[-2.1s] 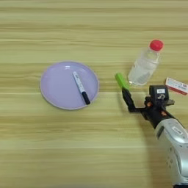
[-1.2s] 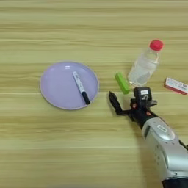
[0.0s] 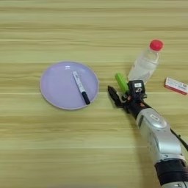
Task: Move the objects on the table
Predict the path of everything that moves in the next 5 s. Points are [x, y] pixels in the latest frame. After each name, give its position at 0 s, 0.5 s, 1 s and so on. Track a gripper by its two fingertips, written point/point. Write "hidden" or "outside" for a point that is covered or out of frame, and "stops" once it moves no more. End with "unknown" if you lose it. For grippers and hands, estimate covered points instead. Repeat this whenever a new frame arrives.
green rectangular block: [123, 83] [121, 84] [117, 83] [114, 78] [101, 67] [75, 72] [64, 83] [62, 88] [63, 91] stops
white marker with black cap: [81, 88] [81, 88] [81, 88] [81, 88] [81, 88] [81, 88] [74, 86] [69, 87] [69, 90] stops
black robot gripper: [108, 86]/[129, 83] [112, 86]/[125, 85] [114, 85]/[123, 85] [111, 82]/[120, 81] [99, 71]/[107, 70] [72, 77]/[80, 74] [62, 88]/[70, 85] [60, 88]/[70, 82] [61, 82]/[75, 74] [88, 78]/[109, 66] [77, 93]/[98, 77]

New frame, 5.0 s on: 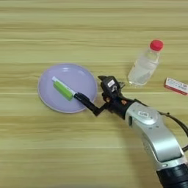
green rectangular block: [63, 91] [63, 91] [64, 90] [65, 91] [64, 92] [64, 95] [63, 98] [64, 99] stops
white marker with black cap: [69, 90] [69, 90] [70, 89] [72, 88] [70, 91] [69, 90] [70, 86] [70, 77] [81, 64] [103, 63] [111, 73]
purple plate: [68, 88] [68, 88] [69, 87] [68, 88] [69, 89] [67, 91] [65, 93] [65, 94] [66, 95] stops
black robot gripper: [77, 93]/[98, 77] [74, 97]/[94, 80] [72, 99]/[90, 82] [73, 100]/[90, 83] [74, 100]/[85, 88] [76, 98]/[83, 91] [78, 96]/[81, 92] [78, 88]/[81, 84] [87, 76]/[91, 73] [108, 76]/[112, 73] [115, 85]/[120, 82]

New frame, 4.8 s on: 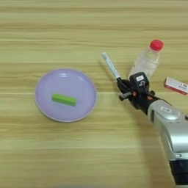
green rectangular block: [64, 100] [64, 100] [64, 100] [64, 100] [64, 100] [64, 100] [64, 100] [64, 100] [65, 100] [68, 98] [72, 94]
white marker with black cap: [113, 69] [108, 80] stops
purple plate: [66, 95] [66, 95] [66, 95] [66, 95] [66, 95] [66, 95] [66, 95] [66, 95] [66, 95] [70, 93] [74, 92]
black robot gripper: [117, 82]/[122, 79] [112, 90]/[117, 87] [108, 90]/[118, 86] [103, 89]/[118, 83] [93, 80]/[115, 74] [82, 84]/[104, 75] [72, 92]/[92, 78] [61, 99]/[79, 82] [59, 103]/[76, 85] [61, 100]/[77, 85] [65, 95]/[77, 84]

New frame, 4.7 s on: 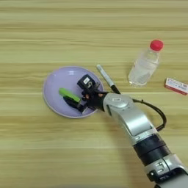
green rectangular block: [70, 96] [73, 92] [80, 80] [93, 55] [118, 30] [177, 12] hidden [176, 65] [164, 80] [159, 85] [157, 86]
black robot gripper: [63, 97]/[78, 84] [67, 94]/[76, 85] [74, 80]/[81, 75] [87, 53]/[95, 50] [112, 25]/[122, 24] [173, 8]/[184, 10] [187, 39]/[187, 41] [171, 62]/[178, 64] [159, 78]/[168, 80] [154, 83]/[163, 84] [151, 84]/[160, 85]

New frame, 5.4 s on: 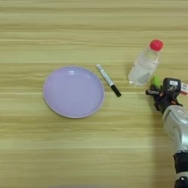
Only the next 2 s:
black robot gripper: [152, 84]/[161, 85] [152, 84]/[162, 85] [149, 81]/[165, 81] [137, 79]/[161, 79] [127, 79]/[157, 78]

